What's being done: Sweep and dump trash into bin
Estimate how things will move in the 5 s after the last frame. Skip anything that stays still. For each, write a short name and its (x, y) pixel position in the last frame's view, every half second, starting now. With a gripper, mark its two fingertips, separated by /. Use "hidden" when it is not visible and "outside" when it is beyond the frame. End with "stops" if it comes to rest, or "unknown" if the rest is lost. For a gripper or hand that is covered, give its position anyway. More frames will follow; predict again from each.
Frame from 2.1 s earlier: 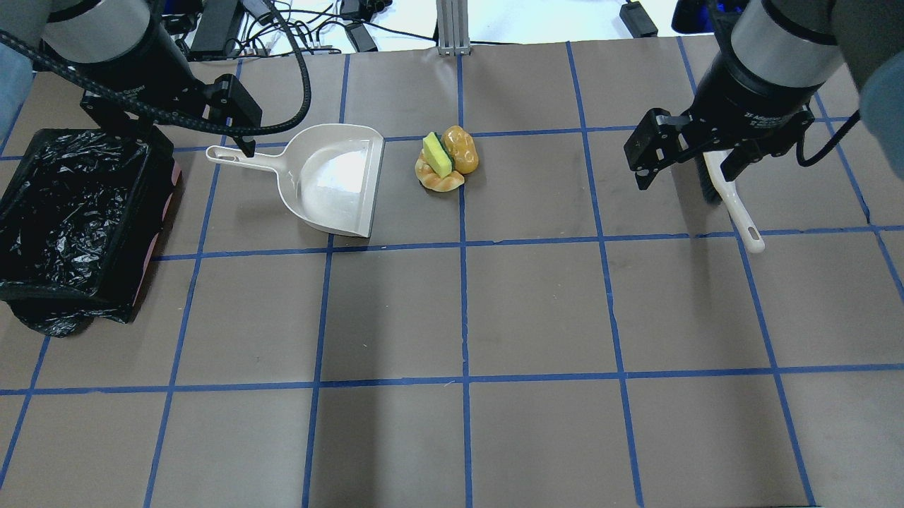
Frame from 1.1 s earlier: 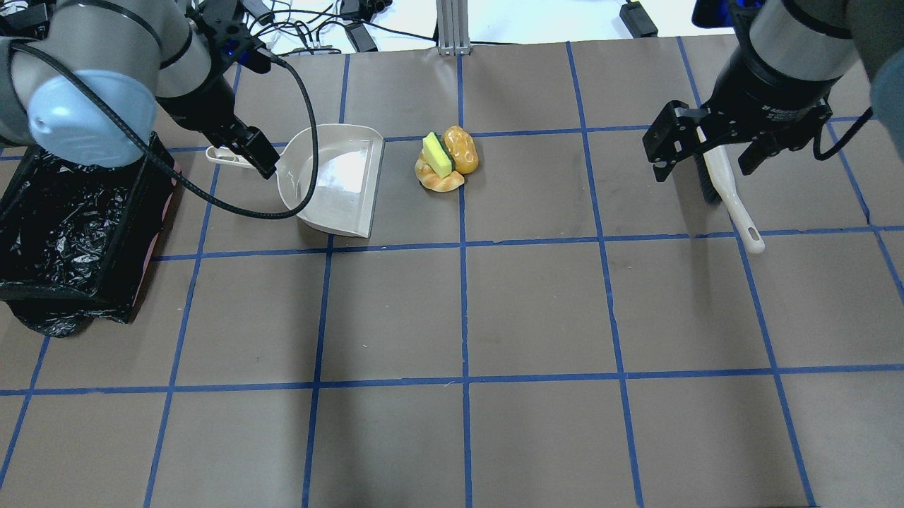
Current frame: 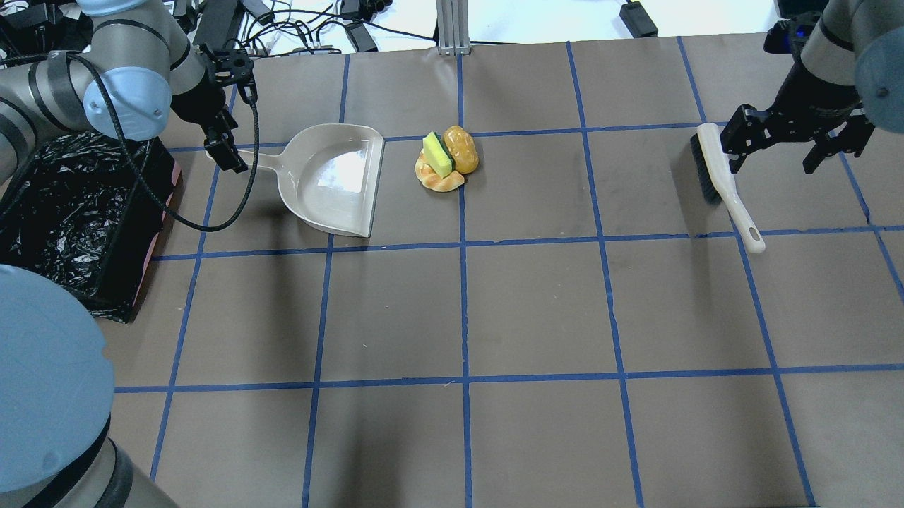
white hand brush with black bristles: (723, 179) (723, 179) (723, 179) (723, 179) (723, 179) (723, 179) (723, 179) (724, 179) (722, 173) (714, 150) (665, 142)
robot's left gripper: (235, 131)/(244, 170) (237, 131)/(236, 171) (241, 142)/(237, 180) (244, 145)/(239, 180) (244, 153)/(241, 176) stops
robot's right gripper: (735, 169)/(803, 169) (746, 187)/(808, 186) (735, 208)/(793, 208) (727, 224)/(778, 222) (727, 230)/(770, 228) (725, 235)/(764, 233) (728, 232)/(764, 231) (733, 233)/(755, 233) (730, 227)/(745, 228) (729, 204)/(744, 204) (674, 195)/(689, 195)

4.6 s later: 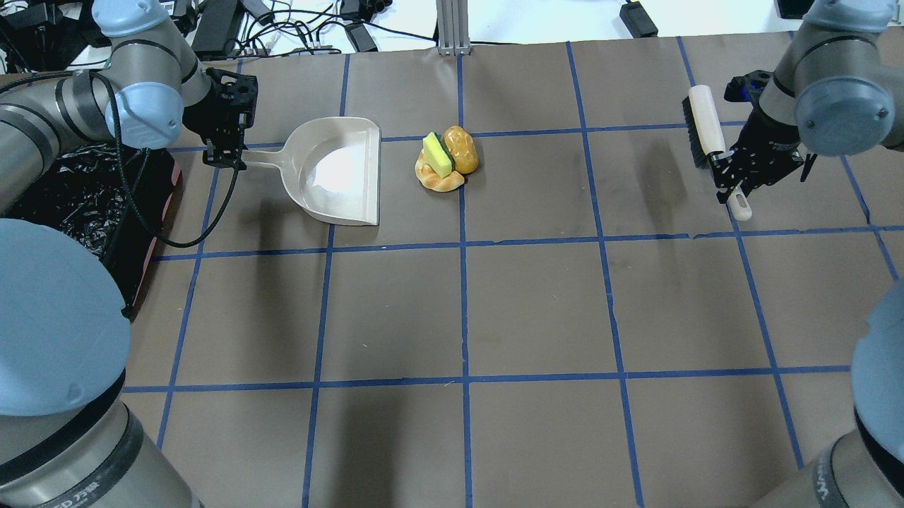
white hand brush with black bristles: (712, 144) (649, 141) (585, 151) (541, 159) (508, 161) (475, 166) (442, 172) (409, 178) (375, 180) (364, 176) (379, 167)
yellow-green sponge: (436, 154) (436, 154) (436, 154) (436, 154) (436, 154) (420, 155) (400, 157) (380, 159) (349, 161) (335, 163) (335, 164)
yellow-brown potato: (460, 148) (460, 148) (460, 148) (460, 148) (460, 148) (443, 147) (420, 147) (398, 146) (366, 144) (352, 142) (353, 141)
croissant: (438, 176) (438, 176) (438, 176) (438, 176) (438, 176) (422, 178) (401, 180) (380, 181) (353, 186) (340, 190) (339, 190)
robot's right gripper: (722, 200)/(737, 200) (653, 195)/(668, 195) (581, 203)/(595, 204) (539, 209)/(553, 210) (505, 207)/(519, 208) (479, 216)/(493, 216) (440, 225)/(454, 226) (408, 229)/(422, 230) (371, 227)/(385, 229) (349, 227)/(364, 230) (369, 218)/(383, 221)

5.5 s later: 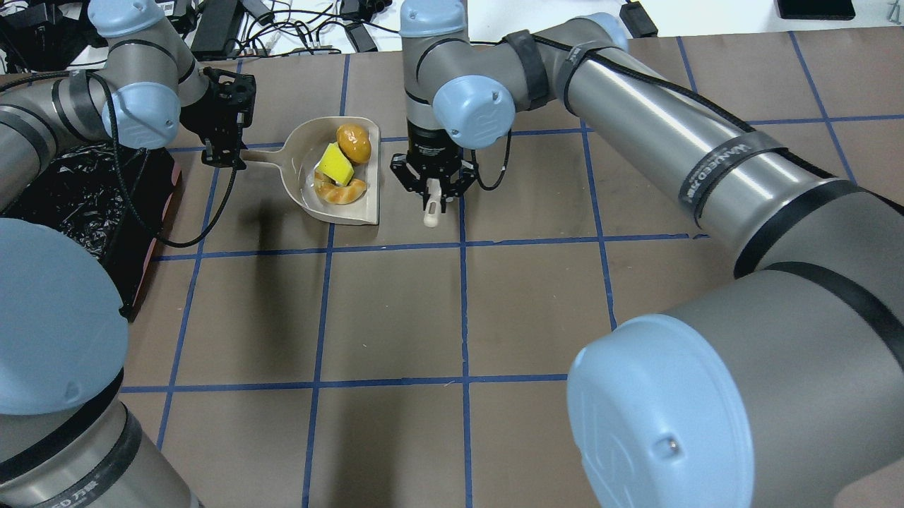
beige dustpan: (323, 169) (325, 167) (320, 161) (304, 152) (277, 143) (232, 137) (161, 135) (82, 143) (29, 166) (11, 200) (13, 214)
white hand brush with black bristles: (429, 154) (549, 136) (640, 136) (706, 142) (722, 155) (720, 163) (718, 168) stops
yellow-green sponge: (335, 164) (336, 161) (332, 156) (316, 147) (289, 137) (245, 130) (175, 129) (93, 139) (28, 163) hidden hidden
yellow-brown potato: (353, 141) (354, 140) (351, 134) (334, 126) (306, 115) (262, 107) (190, 104) (105, 110) (37, 131) (3, 159) (0, 175)
croissant: (339, 190) (340, 188) (336, 183) (321, 176) (296, 167) (254, 161) (187, 160) (109, 169) (45, 190) (10, 208) (8, 217)
robot's left gripper: (245, 155)/(243, 169) (246, 152)/(244, 167) (240, 150)/(239, 164) (223, 143)/(222, 158) (191, 140)/(191, 155) (150, 137)/(151, 153) (57, 152)/(60, 168) outside outside outside outside
robot's right gripper: (429, 207)/(443, 209) (544, 187)/(560, 188) (657, 186)/(673, 185) (726, 198)/(742, 197) (737, 210)/(752, 209) (732, 217)/(746, 216) (731, 220)/(746, 220) (727, 219)/(750, 219) (727, 196)/(781, 193) (754, 157)/(818, 152) (750, 152)/(816, 147)

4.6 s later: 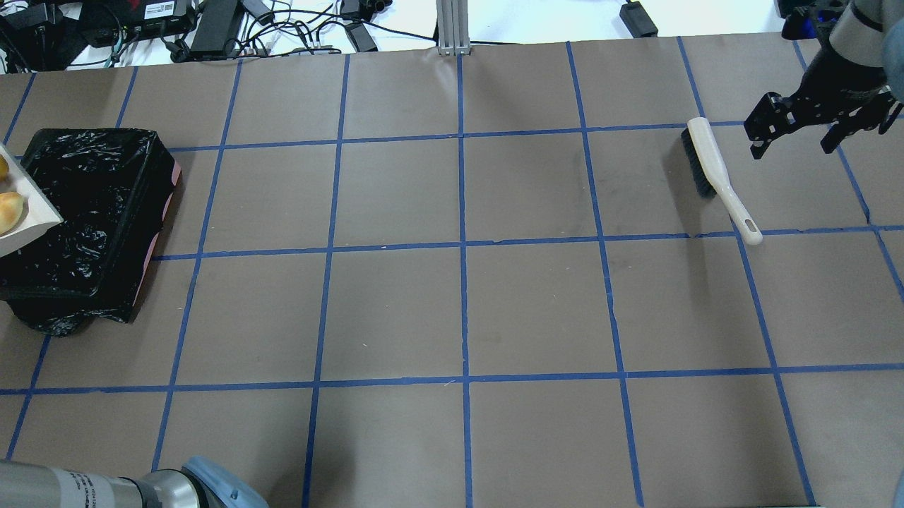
beige dustpan: (11, 209) (14, 216) (16, 233) (19, 250) (20, 269) (20, 281) (21, 288) (21, 295) (19, 299) (17, 300) (19, 267)
yellow-green sponge: hidden hidden hidden (0, 241) (2, 251) (5, 262) (6, 270) (7, 278) (5, 282) (3, 282) (19, 278)
yellow-brown potato: (0, 167) (0, 178) (1, 193) (1, 209) (13, 215) (41, 212) (78, 203) (114, 195) stops
croissant: (6, 212) (8, 219) (11, 234) (14, 251) (16, 269) (16, 283) (17, 292) (18, 300) (15, 303) (13, 303) (38, 296)
robot's right gripper: (756, 155)/(822, 150) (747, 152)/(813, 146) (689, 141)/(756, 137) (658, 131)/(726, 131) (645, 134)/(713, 132) (615, 144)/(686, 141) (593, 153)/(664, 147) (605, 155)/(676, 147) (606, 158)/(679, 151) (610, 173)/(684, 165) (611, 172)/(684, 164)

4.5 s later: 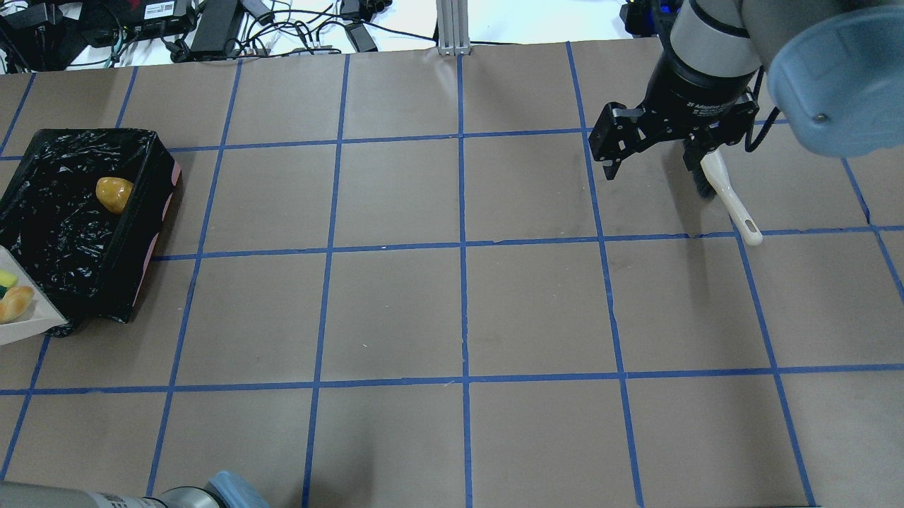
beige dustpan: (17, 301) (19, 268) (21, 235) (46, 195) (165, 130) (259, 148) (293, 167) (302, 171) (311, 175) (316, 178) (317, 181)
yellow-green sponge: (3, 282) (19, 278) (35, 273) (48, 270) (48, 270) (48, 270) (48, 270) hidden hidden hidden hidden
croissant: (13, 303) (37, 296) (62, 288) (82, 282) (82, 282) (82, 282) (82, 282) hidden hidden hidden hidden
robot's left gripper: outside outside outside outside (47, 131)/(50, 149) (154, 133)/(151, 150) (203, 144)/(198, 159) (216, 146)/(212, 161) (228, 147)/(224, 161) (238, 153)/(233, 167) (243, 156)/(235, 179)

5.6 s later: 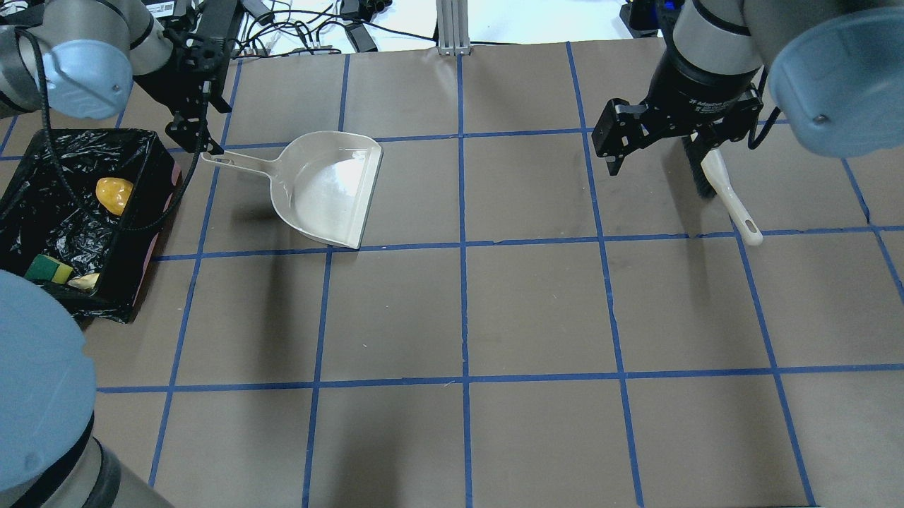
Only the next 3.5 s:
robot's left gripper: (228, 115)/(221, 154) (195, 95)/(213, 130) (179, 86)/(233, 104) (148, 130)/(222, 125) (155, 150)/(229, 137) (154, 151)/(229, 138) (145, 152)/(221, 141) (146, 152)/(222, 142)

